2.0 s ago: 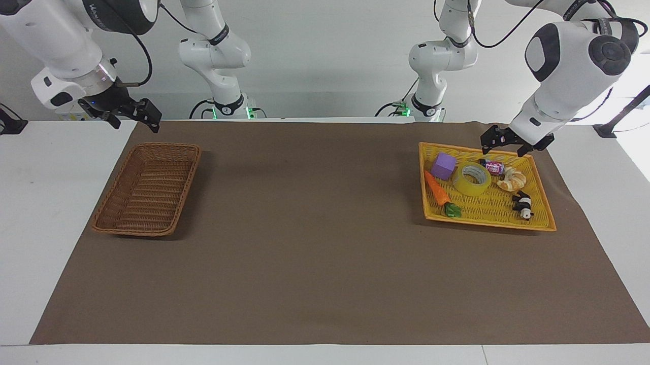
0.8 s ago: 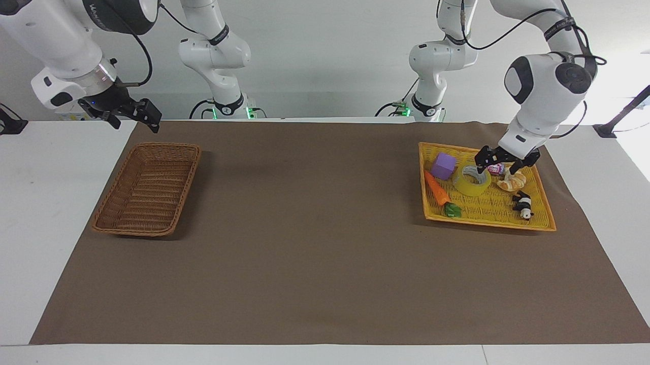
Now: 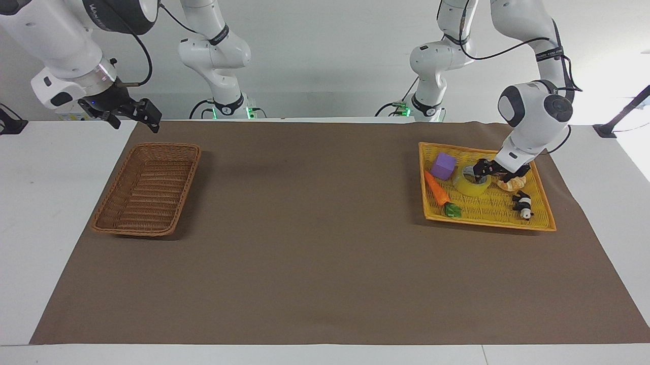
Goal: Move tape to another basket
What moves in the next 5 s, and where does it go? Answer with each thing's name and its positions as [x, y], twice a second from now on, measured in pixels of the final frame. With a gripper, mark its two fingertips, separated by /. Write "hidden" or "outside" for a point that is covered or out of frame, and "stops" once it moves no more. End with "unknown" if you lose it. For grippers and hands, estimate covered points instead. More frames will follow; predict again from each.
yellow tape roll: [471, 179] [471, 179] [471, 179] [471, 179] [471, 179] [471, 179] [471, 179] [471, 178] [469, 171] [422, 159] [352, 140]
robot's left gripper: [479, 180]/[504, 181] [484, 181]/[504, 181] [480, 179]/[498, 180] [476, 178]/[490, 179] [474, 178]/[488, 179] [475, 180]/[489, 181] [473, 181]/[487, 182] [473, 182]/[482, 183] [482, 175]/[488, 176] [423, 164]/[429, 165] [358, 144]/[364, 145]

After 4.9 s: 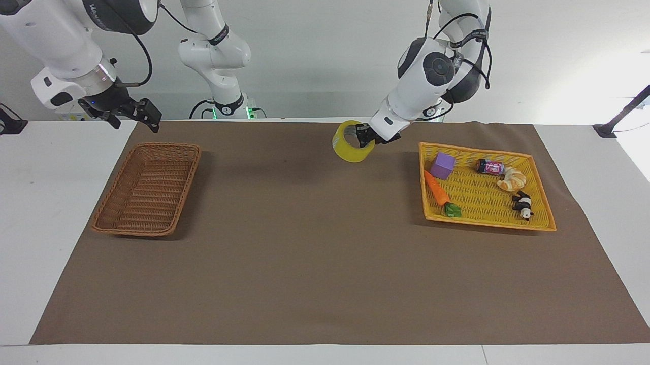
robot's right gripper: [119, 126]/[155, 129] [130, 127]/[165, 127] [222, 143]/[241, 129] [309, 153]/[326, 139] [324, 149]/[340, 137] [334, 148]/[350, 136] stops

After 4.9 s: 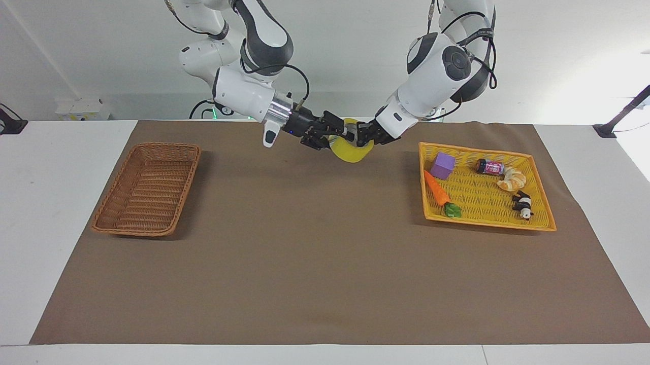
yellow tape roll: [350, 140] [351, 141] [349, 142] [326, 146] [219, 152] [175, 165] [159, 174] [156, 177] [153, 184] stops
robot's left gripper: [359, 146]/[365, 147] [359, 147]/[365, 147] [356, 145]/[371, 147] [423, 146]/[450, 145] [494, 153]/[523, 153] [497, 153]/[526, 153] [498, 153]/[526, 153] [499, 153]/[529, 152] [497, 153]/[529, 151] [492, 156]/[525, 156] [493, 156]/[525, 155]
robot's right gripper: [339, 149]/[352, 139] [339, 149]/[349, 141] [339, 150]/[349, 141] [323, 154]/[333, 146] [211, 161]/[218, 152] [150, 176]/[155, 166] [149, 181]/[154, 172] [147, 183]/[153, 174] [132, 189]/[144, 172] [108, 180]/[134, 163] [114, 148]/[150, 140]

